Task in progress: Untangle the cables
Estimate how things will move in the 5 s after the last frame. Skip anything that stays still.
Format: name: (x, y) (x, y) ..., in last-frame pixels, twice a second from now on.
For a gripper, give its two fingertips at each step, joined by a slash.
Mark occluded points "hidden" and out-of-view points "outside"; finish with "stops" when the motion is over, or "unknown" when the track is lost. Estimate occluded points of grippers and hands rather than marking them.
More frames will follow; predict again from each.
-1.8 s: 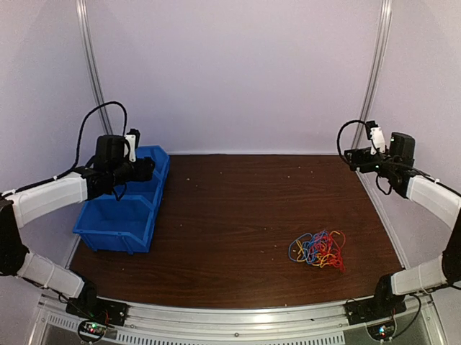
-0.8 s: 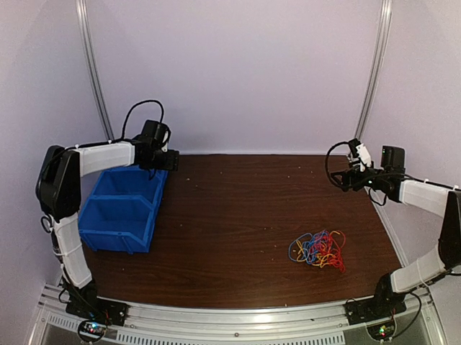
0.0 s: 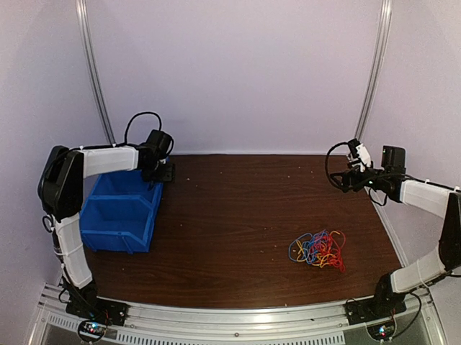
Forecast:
blue three-compartment bin: (124, 201) (127, 201) (140, 200) (161, 198) (193, 190) (200, 184) (192, 180) stops
red cable: (327, 248) (327, 248) (327, 248) (327, 248) (327, 248) (327, 248) (327, 248) (327, 248) (307, 248) (286, 247) (272, 247)
red cable: (326, 252) (326, 252) (326, 252) (326, 252) (326, 252) (326, 252) (326, 252) (326, 252) (308, 252) (288, 253) (275, 254)
blue cable: (307, 247) (307, 247) (307, 247) (307, 247) (307, 247) (307, 247) (307, 247) (307, 247) (288, 250) (268, 255) (254, 257)
blue cable: (310, 249) (310, 249) (310, 249) (310, 249) (310, 249) (310, 249) (310, 249) (310, 249) (291, 252) (271, 255) (258, 257)
yellow cable: (318, 252) (318, 252) (318, 252) (318, 252) (318, 252) (318, 252) (318, 252) (318, 252) (300, 253) (281, 254) (269, 254)
left gripper: (171, 180)/(156, 178) (167, 187)/(158, 185) (177, 192)/(171, 190) (197, 196)/(192, 194) (219, 202)/(216, 198) (227, 199)/(223, 195) (228, 179)/(222, 174) (229, 179)/(221, 173) (233, 182)/(225, 176) (237, 185)/(229, 178) (241, 191)/(233, 183)
right gripper: (331, 183)/(330, 174) (331, 183)/(329, 175) (331, 184)/(329, 176) (331, 184)/(329, 176) (331, 185)/(329, 177) (331, 185)/(329, 178) (335, 191)/(332, 182) (340, 253)/(341, 247) (325, 243)/(328, 234) (310, 228)/(313, 217) (297, 221)/(300, 209)

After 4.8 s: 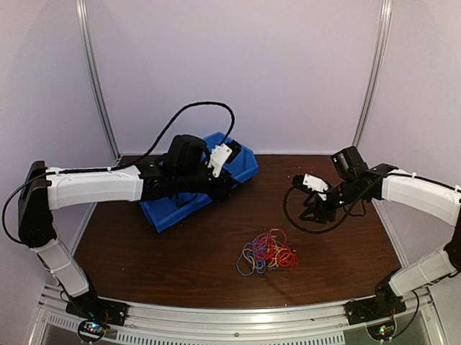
red cable: (272, 247) (272, 247) (272, 247) (275, 238) (279, 221) (283, 205) (288, 200) (292, 204) (291, 208) (291, 210) (286, 208)
blue cable: (254, 257) (254, 257) (254, 257) (256, 256) (260, 255) (264, 254) (265, 253) (264, 253) (262, 250) stops
blue cable: (258, 257) (258, 257) (258, 257) (260, 256) (263, 254) (266, 252) (267, 251) (266, 250) (264, 247) stops
yellow cable: (269, 254) (269, 254) (269, 254) (271, 251) (276, 246) (280, 241) stops
left gripper: (240, 186)/(232, 179) (244, 200)/(235, 192) (249, 214)/(238, 205) (256, 224)/(247, 214) (265, 230)/(259, 222) (275, 237)/(271, 229) (278, 240)/(275, 231) (277, 239)/(271, 225) (286, 207)/(275, 192) (297, 180)/(284, 167) (287, 171)/(280, 164)
right gripper: (300, 218)/(303, 206) (291, 227)/(294, 217) (283, 235)/(285, 229) (282, 217)/(283, 213) (285, 182)/(286, 178) (289, 146)/(289, 143) (292, 138)/(292, 134) (294, 151)/(294, 147) (291, 160)/(291, 156) (290, 163)/(290, 160) (291, 170)/(292, 159)

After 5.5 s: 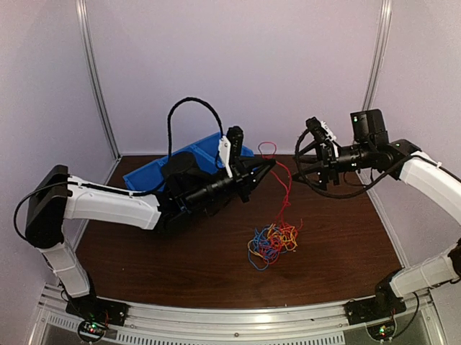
red cable: (280, 205) (265, 199) (248, 192) (211, 141) (199, 116) (216, 123) (222, 119) (205, 107) (167, 96) (164, 102) (181, 121)
red cable: (269, 250) (269, 250) (269, 250) (231, 228) (210, 225) (210, 239) (210, 239) (208, 239) (219, 235) (236, 231) (242, 230)
blue cable: (262, 249) (262, 249) (262, 250) (237, 229) (220, 225) (215, 235) (215, 236) (217, 240) (225, 233) (236, 226) (241, 227)
blue cable: (264, 247) (264, 247) (264, 248) (235, 228) (216, 226) (212, 237) (212, 238) (213, 241) (222, 238) (234, 232) (239, 230)
yellow cable: (278, 239) (277, 241) (275, 242) (269, 239) (266, 236) (267, 236) (267, 236) (268, 237) (270, 237) (272, 234) (273, 232)
left gripper: (276, 162)/(274, 160) (252, 158)/(250, 155) (228, 151)/(226, 148) (190, 73)/(187, 70) (182, 37)/(179, 34) (212, 49)/(209, 45) (221, 45)/(218, 40) (200, 20)/(197, 16) outside outside (171, 39)/(168, 36)
right gripper: (292, 178)/(295, 157) (274, 219)/(277, 204) (266, 238)/(267, 232) (264, 236)/(266, 232) (266, 227)/(269, 220) (268, 217)/(270, 202) (246, 225)/(246, 205) (216, 235)/(218, 224) (225, 227)/(227, 223) (251, 212)/(254, 205) (272, 205)/(278, 193)

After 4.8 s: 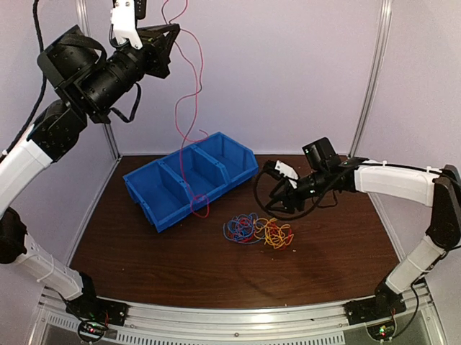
red cable: (189, 115) (168, 130) (150, 146) (156, 165) (163, 186) (163, 196) (164, 201) stops
left gripper: (180, 28)/(177, 25) (157, 56)/(154, 53) (138, 86)/(135, 83) (151, 128)/(149, 125) (155, 152)/(153, 149) (158, 176)/(154, 173) (161, 181)/(154, 177) (185, 159)/(173, 150) (210, 166)/(197, 156) (212, 161)/(200, 151) (214, 166)/(203, 157)
right gripper: (266, 207)/(271, 196) (282, 202)/(288, 189) (295, 199)/(302, 184) (295, 200)/(301, 187) (293, 203)/(300, 189) (293, 204)/(300, 190) (293, 205)/(300, 191) (292, 207)/(297, 194) (271, 209)/(275, 197) (254, 218)/(256, 213) (255, 215)/(256, 212)

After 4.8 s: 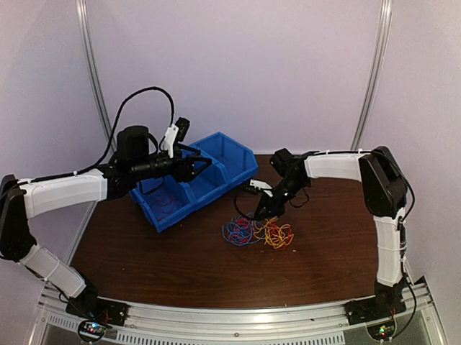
red cable: (241, 230) (240, 231) (240, 234) (241, 236) (245, 242) (248, 245) (252, 247) (254, 249) stops
blue cable: (241, 227) (242, 225) (247, 212) (256, 189) (267, 172) (277, 190) (286, 208) (291, 218) (291, 218) (291, 218) (280, 162)
blue cable: (239, 231) (239, 235) (240, 238) (243, 240) (246, 244) (249, 243) (251, 242) (252, 244) (253, 245) stops
left gripper: (212, 161)/(200, 152) (216, 172)/(206, 163) (231, 185)/(224, 178) (256, 201)/(252, 197) (268, 210)/(266, 207) (267, 209)/(265, 206) (266, 209)/(264, 206) (265, 213)/(263, 210) (265, 219)/(263, 216) (264, 221)/(262, 218) (265, 228)/(263, 224)
right gripper: (254, 219)/(255, 216) (257, 210)/(257, 207) (261, 187)/(262, 184) (268, 150)/(269, 146) (283, 125)/(283, 121) (302, 152)/(303, 147) (322, 179)/(323, 173) (309, 199)/(310, 191) (275, 205)/(277, 195) (263, 202)/(265, 197) (282, 127)/(282, 123)

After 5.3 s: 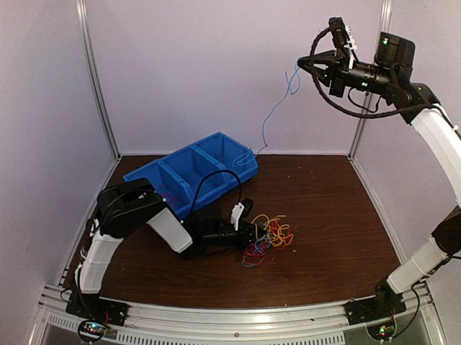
blue cable: (271, 115) (291, 126) (258, 143) (265, 146) (268, 165) (270, 172) (241, 152) (218, 153) (202, 162) (196, 173) (199, 179)
left gripper: (266, 233)/(264, 229) (262, 206)/(253, 198) (254, 181)/(239, 172) (256, 173)/(250, 170) (269, 172)/(260, 166) (273, 178)/(270, 175) (240, 142)/(238, 140) (208, 130)/(206, 128) (190, 138)/(187, 135) (187, 155)/(184, 152) (189, 155)/(184, 148)
right gripper: (298, 64)/(299, 60) (281, 79)/(281, 75) (266, 97)/(266, 93) (263, 105)/(263, 101) (267, 115)/(267, 111) (279, 132)/(281, 122) (304, 174)/(309, 161) (313, 185)/(321, 172) stops

